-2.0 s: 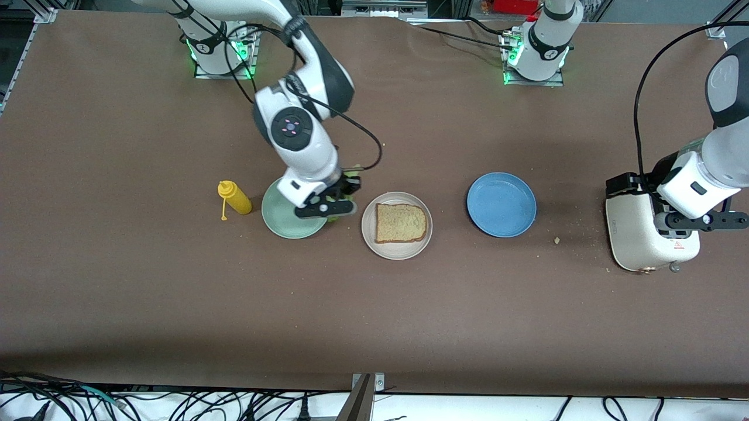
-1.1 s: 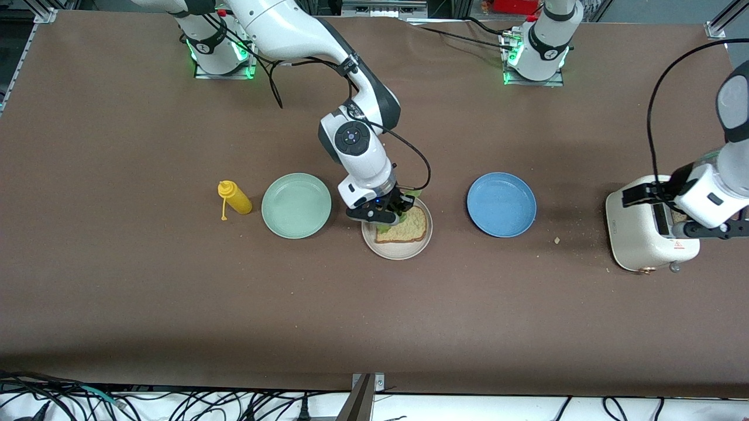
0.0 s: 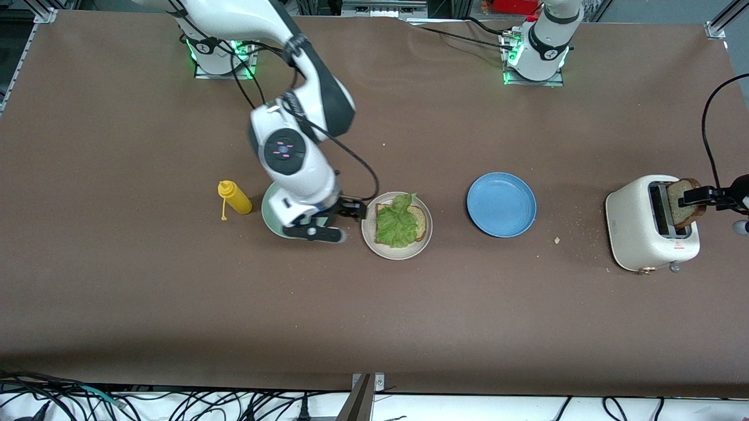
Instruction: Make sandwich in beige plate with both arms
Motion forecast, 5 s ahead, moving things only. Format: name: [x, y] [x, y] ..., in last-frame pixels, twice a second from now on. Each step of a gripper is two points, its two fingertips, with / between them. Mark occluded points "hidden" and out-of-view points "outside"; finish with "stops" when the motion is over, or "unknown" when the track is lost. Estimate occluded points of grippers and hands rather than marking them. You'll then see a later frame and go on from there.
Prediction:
bread slice: [683, 202] [685, 203] [686, 206] [656, 206] [536, 197] [481, 198] [434, 200] [404, 204] [394, 206] stops
robot's left gripper: [682, 203]/[717, 206] [690, 203]/[698, 204] [697, 207]/[701, 207] [671, 201]/[675, 203] [543, 198]/[546, 199] [492, 201]/[494, 202] [439, 205]/[441, 205] [411, 207]/[413, 207] [399, 206]/[402, 206] [401, 210]/[403, 210] [402, 213]/[408, 213]
robot's right gripper: [321, 214]/[356, 218] [244, 186]/[284, 190] [184, 187]/[227, 192] [152, 179]/[197, 183] [106, 167]/[151, 172] [71, 151]/[114, 159] [65, 141]/[108, 150] [75, 138]/[118, 146] stops

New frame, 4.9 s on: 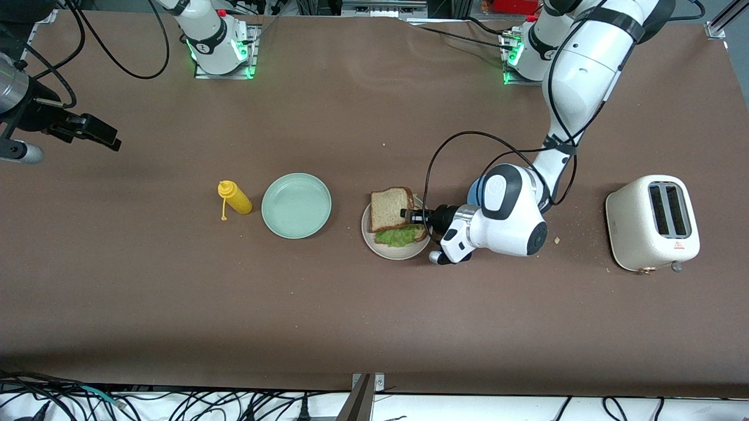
robot's left gripper: [402, 212]/[405, 212] [406, 220]/[423, 220] [431, 234]/[453, 233] [498, 238]/[524, 238] [554, 227]/[587, 228] [604, 208]/[644, 207] [626, 183]/[671, 180] [632, 157]/[679, 154] [617, 154]/[664, 153] [625, 165]/[672, 163] [631, 167]/[677, 165]

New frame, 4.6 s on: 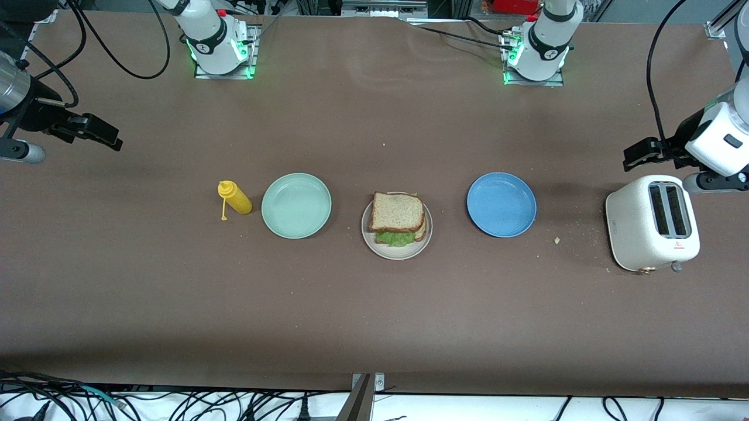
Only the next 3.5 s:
robot's right gripper: [74, 139]/[118, 146] [74, 139]/[117, 146] [68, 135]/[112, 143] [59, 130]/[104, 138] [70, 128]/[116, 135] [69, 128]/[115, 135] [64, 127]/[110, 134] [52, 126]/[99, 134]

